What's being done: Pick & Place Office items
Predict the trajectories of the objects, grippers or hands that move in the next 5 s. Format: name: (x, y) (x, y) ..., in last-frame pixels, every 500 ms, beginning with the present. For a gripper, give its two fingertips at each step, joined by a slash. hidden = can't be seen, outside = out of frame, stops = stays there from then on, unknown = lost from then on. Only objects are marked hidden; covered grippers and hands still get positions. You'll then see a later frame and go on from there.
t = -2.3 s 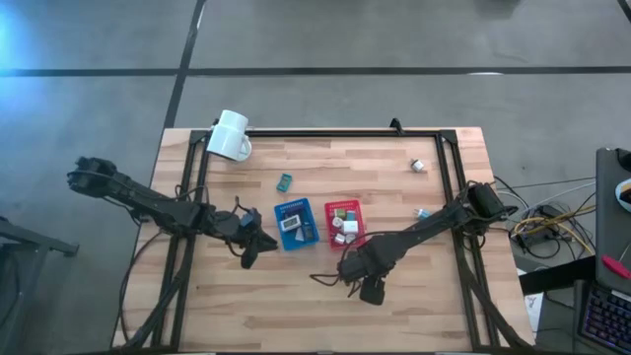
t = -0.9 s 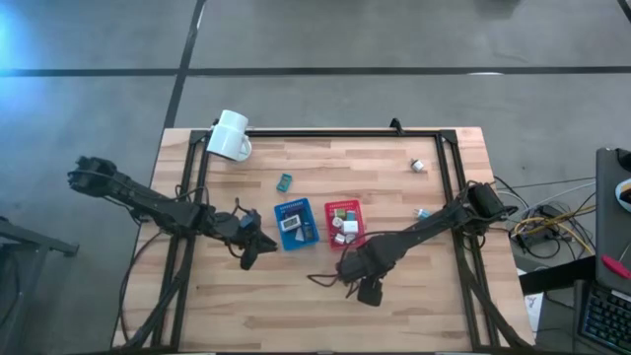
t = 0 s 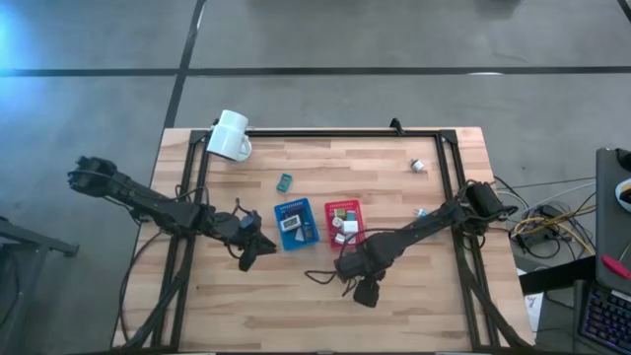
robot's left gripper: (276, 247)/(276, 252) (275, 248)/(275, 253) (275, 249)/(275, 254) (275, 250)/(275, 254) (274, 250)/(274, 255) (274, 250)/(274, 255) (275, 249)/(275, 254) (281, 239)/(280, 245) (283, 236)/(282, 243) (283, 229)/(283, 236) (282, 227)/(282, 233)
robot's right gripper: (369, 288)/(373, 277) (372, 291)/(377, 276) (362, 288)/(369, 271) (365, 294)/(372, 277) (364, 293)/(371, 277) (368, 288)/(371, 281) (365, 271)/(366, 264) (346, 248)/(348, 239) (342, 227)/(345, 219) (336, 211)/(340, 204) (335, 220)/(338, 214)

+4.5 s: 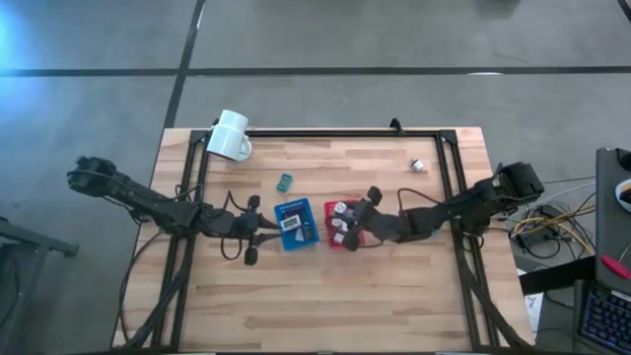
robot's left gripper: (283, 229)/(283, 236) (282, 227)/(282, 233) (282, 225)/(283, 232) (282, 226)/(282, 232) (282, 226)/(283, 232) (283, 226)/(283, 232) (271, 209)/(273, 215) (264, 185)/(267, 190) (260, 172)/(264, 176) (263, 153)/(267, 157) (268, 152)/(271, 152)
robot's right gripper: (336, 211)/(340, 204) (335, 220)/(338, 214) (342, 231)/(345, 225) (343, 234)/(346, 228) (342, 236)/(349, 222) (358, 224)/(365, 210) (369, 228)/(375, 214) (357, 213)/(363, 200) (365, 187)/(374, 176) (359, 175)/(367, 167) (340, 155)/(346, 147)

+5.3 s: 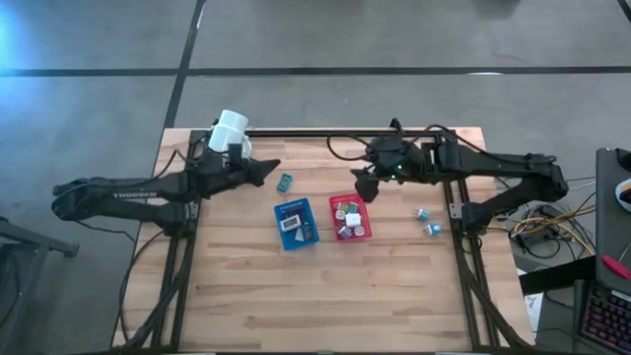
robot's left gripper: (278, 161)/(280, 161) (278, 153)/(280, 154) (279, 173)/(282, 174) (285, 175)/(290, 177) (283, 188)/(293, 193) (272, 177)/(287, 183) (277, 180)/(291, 187) (278, 176)/(292, 183) (273, 184)/(286, 190) (277, 183)/(291, 189) (278, 187)/(290, 192)
robot's right gripper: (351, 171)/(360, 160) (350, 153)/(361, 141) (332, 172)/(341, 161) (347, 167)/(355, 156) (352, 164)/(359, 153) stops

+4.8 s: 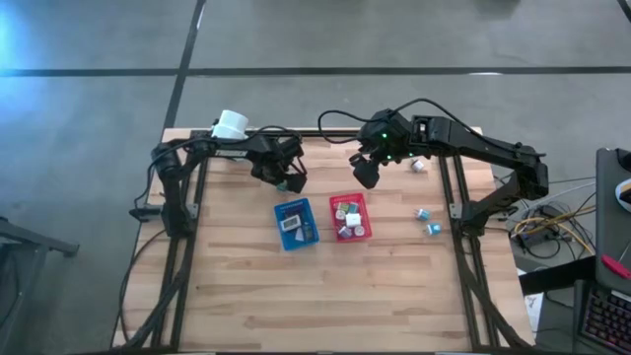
teal rectangular eraser: (284, 182) (286, 182) hidden hidden hidden hidden (296, 234) stops
robot's left gripper: (277, 185)/(291, 190) (283, 184)/(289, 187) (288, 181)/(294, 184) (288, 171)/(295, 175) (290, 202)/(296, 206) (289, 214)/(295, 219) (285, 215)/(298, 227) (284, 198)/(297, 212) (274, 170)/(286, 186) (269, 161)/(280, 177) (267, 163)/(279, 179)
robot's right gripper: (352, 164)/(359, 153) (352, 165)/(359, 153) (352, 165)/(359, 153) (352, 165)/(359, 153) (352, 164)/(359, 153) (354, 166)/(361, 154) (354, 166)/(361, 154) (374, 188)/(379, 176) (397, 186)/(405, 174) (414, 211)/(422, 201) (424, 215)/(434, 206)

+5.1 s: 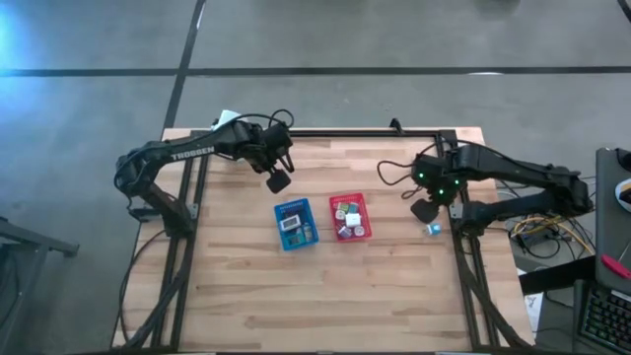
robot's right gripper: (424, 216)/(433, 208) (420, 230)/(433, 221) (420, 223)/(432, 209) (420, 225)/(430, 210) (421, 226)/(431, 211) (422, 228)/(433, 213) (413, 226)/(424, 212) (408, 223)/(419, 210) (415, 229)/(426, 216) (418, 225)/(423, 218) (422, 219)/(426, 215)

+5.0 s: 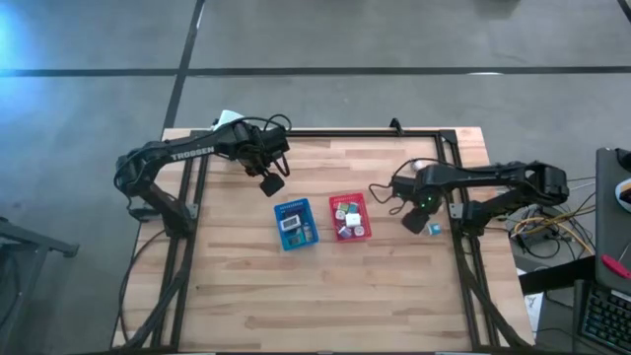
small blue and white stamp: hidden hidden (353, 177) (350, 196) (355, 199) (353, 202) (349, 206) stops
robot's right gripper: (422, 219)/(426, 215) (387, 174)/(391, 170) (349, 192)/(351, 186) (353, 205)/(354, 199) (361, 209)/(362, 203) (355, 215)/(357, 209) (351, 214)/(356, 200) (354, 200)/(362, 183) (387, 178)/(398, 163) (404, 171)/(416, 157) (411, 170)/(423, 159)

